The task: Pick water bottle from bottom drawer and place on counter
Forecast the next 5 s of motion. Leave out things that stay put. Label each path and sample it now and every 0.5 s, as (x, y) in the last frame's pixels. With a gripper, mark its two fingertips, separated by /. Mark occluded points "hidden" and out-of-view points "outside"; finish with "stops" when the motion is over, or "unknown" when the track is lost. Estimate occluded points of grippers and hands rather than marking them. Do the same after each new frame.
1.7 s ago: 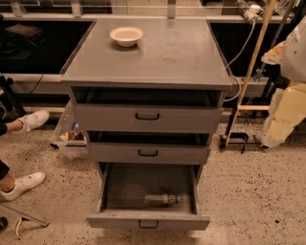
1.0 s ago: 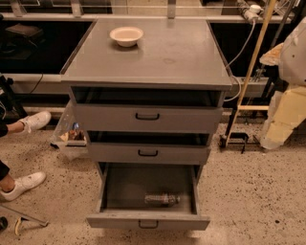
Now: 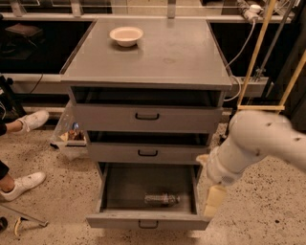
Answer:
robot gripper: (205, 221)/(197, 159) (192, 233)/(187, 182) (179, 243)/(177, 204) (162, 243)/(158, 216) (156, 243)/(150, 214) (154, 242)/(149, 203) (152, 232)/(147, 188) (150, 219)/(148, 179) (149, 201)/(149, 166) (150, 192)/(151, 159) (150, 192)/(151, 159)

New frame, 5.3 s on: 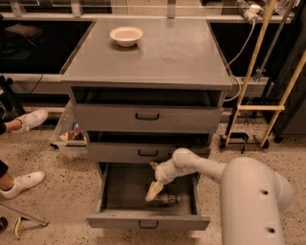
robot gripper: (148, 200)/(150, 163) (151, 202)/(153, 167) (161, 195)/(166, 165) (161, 195)/(167, 165) (161, 195)/(167, 165) (155, 207)/(161, 176) (155, 212)/(161, 182) (156, 211)/(161, 181) (156, 209)/(162, 181) (156, 207)/(161, 182) (155, 202)/(158, 188)

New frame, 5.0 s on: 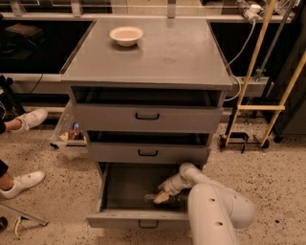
clear plastic water bottle: (162, 199) (163, 197) (170, 189) (181, 178) (192, 167) (190, 169) (186, 175) (195, 165) (204, 155) (206, 146) (208, 138)
robot gripper: (155, 202)/(158, 188) (156, 200)/(158, 189) (163, 193)/(165, 182) (173, 182)/(176, 171) (184, 171)/(187, 160) (182, 174)/(185, 162) (177, 180)/(179, 167) (186, 172)/(188, 157) (194, 163)/(197, 147) (195, 155)/(199, 138) (197, 146)/(201, 129)

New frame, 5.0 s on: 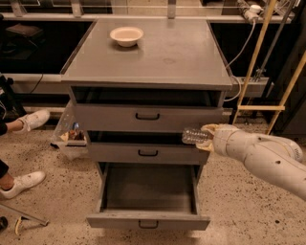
clear plastic water bottle: (208, 138) (223, 96) (231, 44) (224, 33) (210, 41) (194, 50) (185, 57) (184, 57) (184, 56) stops
robot gripper: (197, 146)/(201, 129) (209, 103)/(215, 84) (215, 52)/(221, 30) (208, 41)/(214, 19) (196, 48)/(201, 28) (181, 57)/(186, 38) (172, 63)/(178, 45) (171, 64)/(177, 45) (170, 66)/(179, 39) (170, 69)/(182, 31) (170, 70)/(184, 27)

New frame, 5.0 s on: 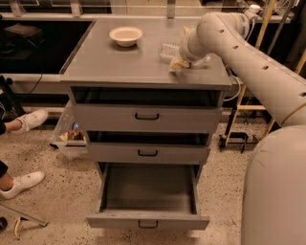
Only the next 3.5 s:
robot gripper: (170, 70)/(184, 27) (178, 75)/(192, 25) (180, 77)/(195, 24) (191, 74)/(209, 18) (220, 62)/(244, 0) (220, 63)/(245, 0) (244, 67)/(271, 0) outside

